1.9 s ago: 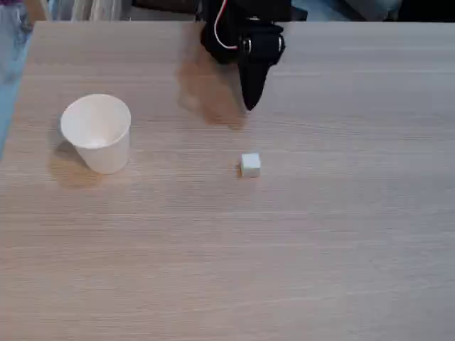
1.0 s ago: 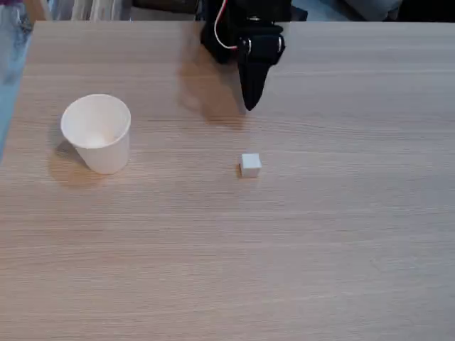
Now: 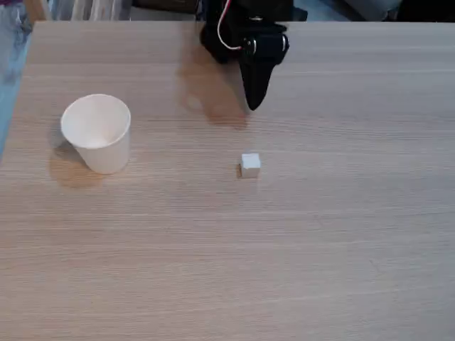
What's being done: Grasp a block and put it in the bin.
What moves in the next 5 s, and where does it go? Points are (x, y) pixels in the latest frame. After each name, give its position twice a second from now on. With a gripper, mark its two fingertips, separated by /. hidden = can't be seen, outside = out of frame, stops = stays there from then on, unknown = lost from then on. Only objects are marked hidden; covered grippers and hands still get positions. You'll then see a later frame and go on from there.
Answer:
gripper: (255, 110)/(255, 110) (254, 110)/(254, 110) (257, 106)/(257, 106) (268, 102)/(273, 104) (274, 126)/(289, 137) (269, 132)/(280, 146) (266, 148)/(276, 167) (256, 140)/(262, 162) (258, 151)/(264, 172) (251, 153)/(255, 174) (254, 152)/(258, 167)

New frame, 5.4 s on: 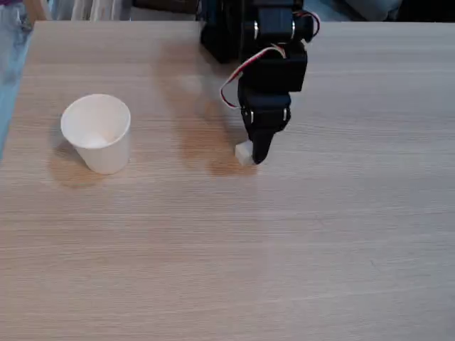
small white cube: (247, 153) (246, 154) (244, 154) (240, 149) (222, 134) (186, 118) (151, 103) (122, 95) (106, 92) (104, 113) (97, 140)
gripper: (253, 148)/(256, 163) (249, 147)/(253, 164) (243, 151)/(246, 163) (240, 151)/(242, 160) (227, 132)/(229, 138) (211, 112)/(212, 115) (144, 104)/(141, 106) (97, 84)/(92, 84) (108, 96)/(103, 97) (108, 100)/(98, 102) (106, 100)/(95, 102)

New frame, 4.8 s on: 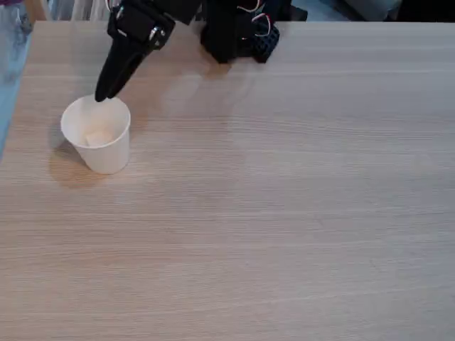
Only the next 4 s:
gripper: (108, 100)/(97, 103) (113, 104)/(104, 104) (207, 99)/(207, 98) (251, 102)/(251, 102) (249, 112)/(249, 112) stops

